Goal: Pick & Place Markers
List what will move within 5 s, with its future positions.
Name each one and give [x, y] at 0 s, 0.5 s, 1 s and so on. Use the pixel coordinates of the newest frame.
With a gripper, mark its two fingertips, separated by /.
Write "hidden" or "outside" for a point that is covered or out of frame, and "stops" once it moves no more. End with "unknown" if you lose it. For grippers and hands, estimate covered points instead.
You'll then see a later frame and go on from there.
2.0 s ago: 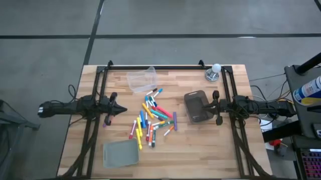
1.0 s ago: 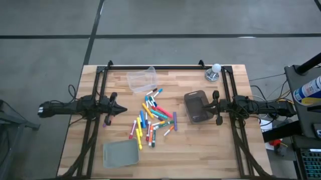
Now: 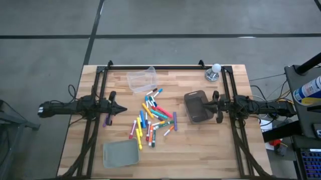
robot's left gripper: [128, 110]/[128, 110] [127, 107]/[127, 107] [126, 105]/[126, 105] stops
robot's right gripper: [202, 106]/[202, 105] [203, 103]/[203, 103] [197, 106]/[197, 106] [171, 117]/[171, 116] [172, 116]/[172, 115] [172, 120]/[175, 115] [173, 120]/[176, 117] [175, 120]/[178, 118] [175, 121]/[176, 119] [174, 118]/[175, 117] [174, 115]/[175, 113]

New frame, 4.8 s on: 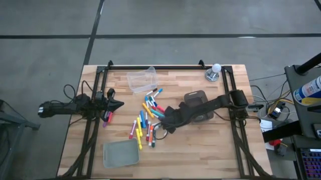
robot's left gripper: [125, 104]/[125, 104] [125, 104]/[125, 104] [126, 105]/[126, 105] [126, 105]/[126, 105] [126, 105]/[126, 105] [126, 105]/[126, 105] [126, 105]/[126, 105] [126, 105]/[126, 105] [128, 101]/[128, 101] [125, 95]/[126, 97] [118, 96]/[121, 99]
robot's right gripper: [173, 117]/[174, 116] [183, 106]/[184, 105] [196, 105]/[198, 104] [197, 104]/[198, 103] [194, 105]/[197, 102] [193, 105]/[196, 102] [183, 109]/[186, 106] [171, 124]/[171, 121] [167, 127]/[168, 125] stops

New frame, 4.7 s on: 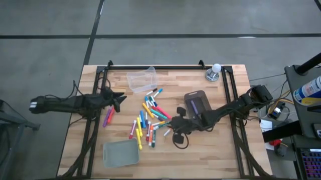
pink marker: [111, 115] [111, 115] [111, 115] [111, 115] [111, 112] [128, 111] [140, 111] [142, 114] [145, 116] [151, 118] [156, 120]
robot's left gripper: [125, 94]/[127, 97] [115, 100]/[119, 102] [113, 104]/[117, 106] [116, 106]/[119, 109] [120, 104]/[122, 105] [137, 103]/[138, 104] [148, 105]/[148, 106] [147, 108]/[147, 110] [148, 109]/[148, 111] [158, 112]/[158, 114] [161, 114]/[161, 116]
robot's right gripper: [167, 126]/[167, 124] [167, 126]/[167, 124] [167, 126]/[167, 124] [167, 126]/[167, 124] [167, 126]/[167, 124] [167, 126]/[167, 124] [166, 126]/[166, 124] [160, 123]/[161, 120] [155, 122]/[156, 115] stops

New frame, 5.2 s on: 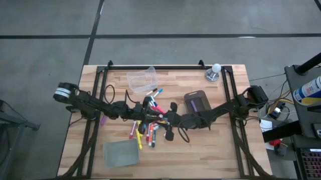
pink marker: [157, 120] [157, 122] [160, 120] hidden hidden hidden hidden [196, 105] [197, 103] stops
robot's left gripper: [162, 115]/[162, 117] [162, 116]/[161, 118] [162, 114]/[161, 121] [163, 115]/[161, 123] [163, 116]/[161, 124] [163, 117]/[161, 125] [163, 117]/[161, 125] [163, 117]/[161, 125] [155, 116]/[154, 123] [144, 107]/[144, 114] [145, 110]/[146, 117]
robot's right gripper: [155, 121]/[156, 116] [155, 121]/[156, 119] [157, 120]/[157, 118] [175, 108]/[176, 106] [190, 104]/[191, 103] [196, 107]/[198, 105] [195, 107]/[198, 105] [194, 107]/[198, 104] [193, 107]/[198, 104] [188, 109]/[193, 105] [165, 113]/[167, 108]

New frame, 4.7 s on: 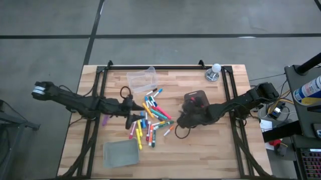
pink marker: [164, 112] [164, 112] [164, 112] [164, 112] [165, 112] [166, 112] [171, 111] [182, 109] [191, 106] [197, 102] [196, 102]
robot's left gripper: [145, 109]/[145, 116] [145, 112]/[145, 119] [145, 115]/[145, 122] stops
robot's right gripper: [178, 111]/[182, 107] [164, 112]/[167, 107] [160, 113]/[163, 108] [161, 111]/[163, 107] [162, 113]/[164, 110] [163, 112]/[164, 110] [169, 110]/[170, 109] [182, 109]/[183, 107] [190, 106]/[191, 105] [196, 102]/[198, 101] [195, 102]/[196, 101]

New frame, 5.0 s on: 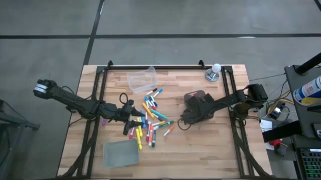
robot's right gripper: [195, 102]/[196, 101] [194, 101]/[196, 99] [189, 103]/[193, 100] [172, 111]/[176, 106] [166, 116]/[168, 111] [164, 115]/[165, 112] [160, 119]/[161, 115] [161, 117]/[163, 113] [160, 118]/[161, 115] [161, 117]/[162, 116] [165, 116]/[165, 115]

